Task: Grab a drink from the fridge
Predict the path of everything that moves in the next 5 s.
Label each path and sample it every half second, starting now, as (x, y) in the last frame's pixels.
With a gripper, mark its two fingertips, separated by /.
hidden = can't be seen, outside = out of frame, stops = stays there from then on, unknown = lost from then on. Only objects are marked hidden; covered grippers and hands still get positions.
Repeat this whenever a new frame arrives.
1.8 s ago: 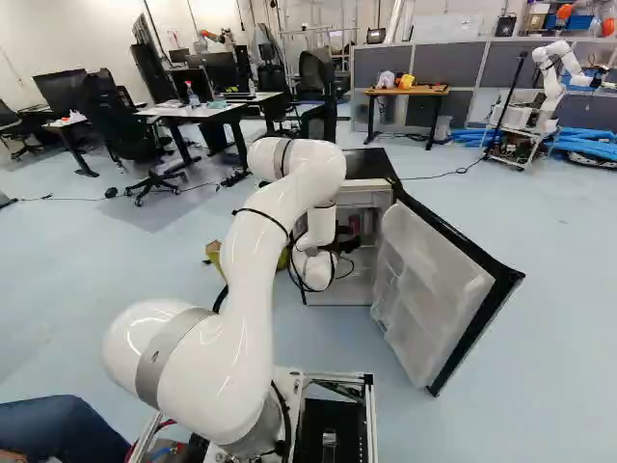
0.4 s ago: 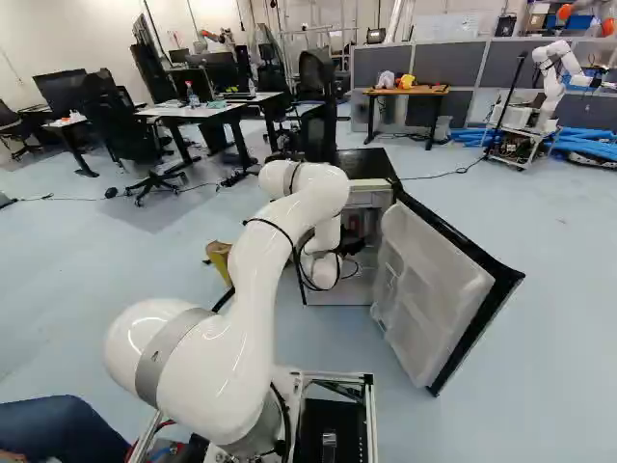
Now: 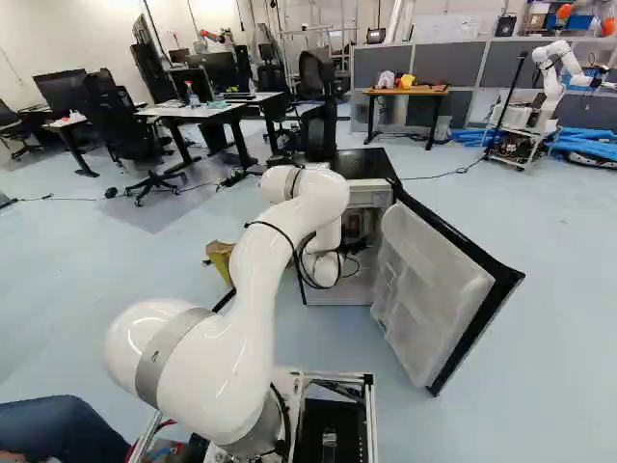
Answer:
black robot gripper: (339, 240)/(367, 241) (341, 236)/(368, 237) (341, 234)/(368, 235) (341, 233)/(368, 234) (341, 233)/(367, 234) (340, 233)/(365, 234) (340, 232)/(365, 233) (339, 231)/(364, 232) (339, 229)/(362, 230) stops

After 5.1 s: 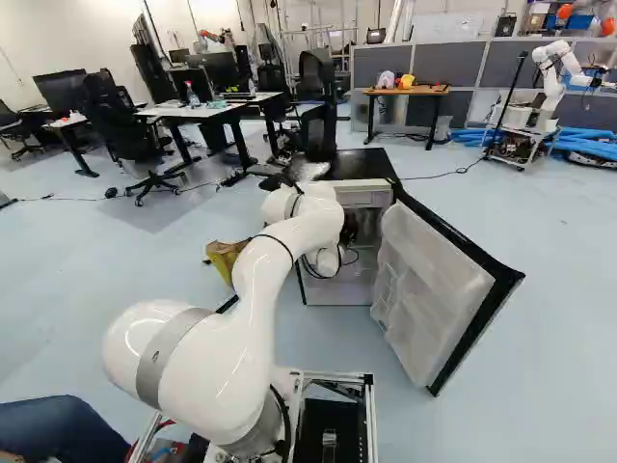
red soda can: (351, 226) (348, 227) (345, 228) (342, 229) (338, 231) (335, 232) (330, 232) (325, 232) (322, 231) (320, 226) (319, 219)
black robot gripper: (343, 229)/(358, 230) (341, 230)/(356, 231) (338, 231)/(354, 232) (336, 234)/(351, 235) (332, 235)/(348, 236) (328, 236)/(345, 237) (322, 237)/(340, 238) (317, 237)/(336, 238) (313, 237)/(332, 238) (311, 232)/(332, 234) (310, 224)/(332, 226)

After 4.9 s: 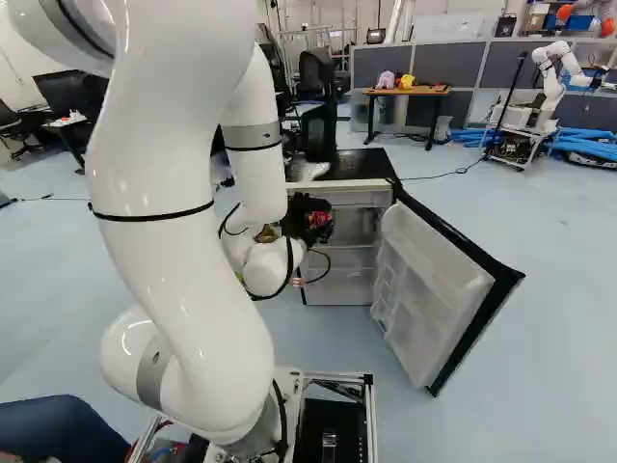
red soda can: (319, 221) (318, 212) (318, 202) (319, 191) (319, 179) (318, 169) (316, 161) stops
black robot gripper: (310, 226)/(332, 228) (310, 217)/(332, 219) (309, 206)/(331, 208) (309, 195)/(331, 197) (309, 183)/(331, 186) (308, 172)/(330, 174) (306, 163)/(328, 165) (306, 160)/(327, 162) (306, 159)/(328, 161) (305, 159)/(332, 161) (301, 158)/(336, 160)

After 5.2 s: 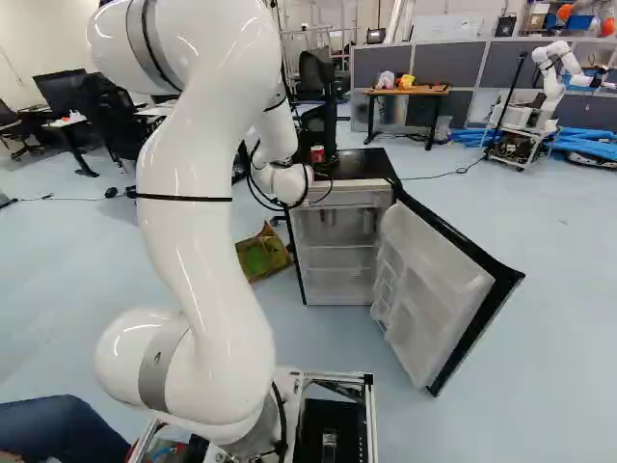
black robot gripper: (300, 157)/(338, 159) (297, 161)/(337, 163) (295, 165)/(337, 168) (295, 169)/(341, 170) (304, 167)/(352, 169) (320, 165)/(368, 171) (339, 163)/(385, 170) (357, 161)/(402, 169) (376, 160)/(418, 171) (394, 162)/(435, 177) (412, 164)/(452, 184)

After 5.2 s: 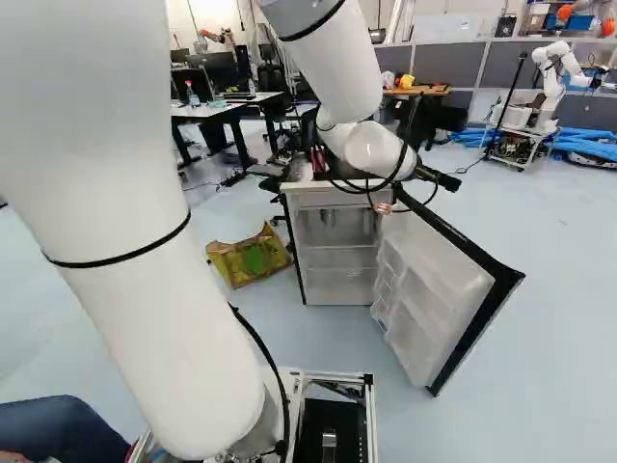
black fridge door with white shelves: (439, 287) (439, 287) (439, 287) (439, 287) (439, 287) (439, 287) (439, 287) (439, 287) (439, 287) (436, 289) (416, 293)
black robot gripper: (419, 165)/(459, 186) (432, 174)/(470, 200) (438, 184)/(482, 211) (443, 193)/(493, 219) (449, 200)/(496, 229) (448, 205)/(490, 236) (442, 207)/(480, 240) (438, 209)/(476, 243) (434, 210)/(473, 243) (429, 213)/(469, 245) (422, 217)/(459, 251)

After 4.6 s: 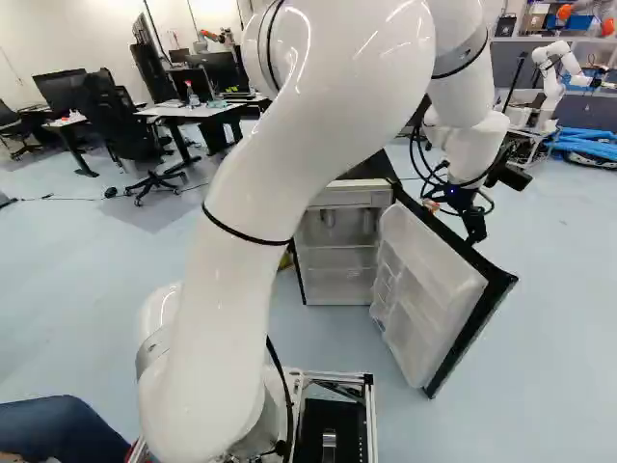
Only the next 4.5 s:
black fridge door with white shelves: (435, 289) (411, 294) (389, 292) (367, 290) (355, 284) (349, 280) (346, 276) (344, 273) (343, 269) (342, 265)
black robot gripper: (428, 213)/(468, 246) (420, 218)/(457, 252) (411, 222)/(448, 255) (401, 226)/(440, 258) (389, 229)/(427, 262) (373, 234)/(412, 264) (358, 239)/(398, 266) (346, 243)/(389, 263) (335, 243)/(382, 256) (326, 240)/(373, 246)

